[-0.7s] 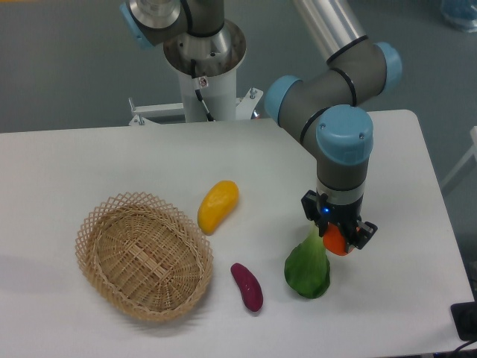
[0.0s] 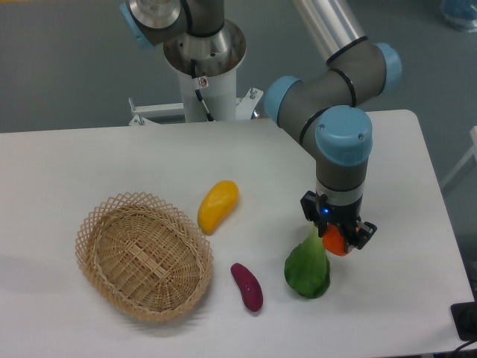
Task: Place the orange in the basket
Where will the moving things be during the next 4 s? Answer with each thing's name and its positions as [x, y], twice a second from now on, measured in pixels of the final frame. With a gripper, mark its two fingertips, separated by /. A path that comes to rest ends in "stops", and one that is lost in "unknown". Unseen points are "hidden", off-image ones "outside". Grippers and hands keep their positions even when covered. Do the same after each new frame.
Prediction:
orange: [338, 238] [306, 247] [271, 256] [225, 263] [186, 264] [181, 265] stops
gripper: [346, 247]/[325, 235] [322, 254]/[301, 242] [279, 266]/[257, 254] [232, 272]/[210, 261] [189, 275]/[169, 262] [186, 277]/[158, 258] [198, 280]/[163, 262] [261, 259]/[219, 251] [329, 245]/[286, 232]

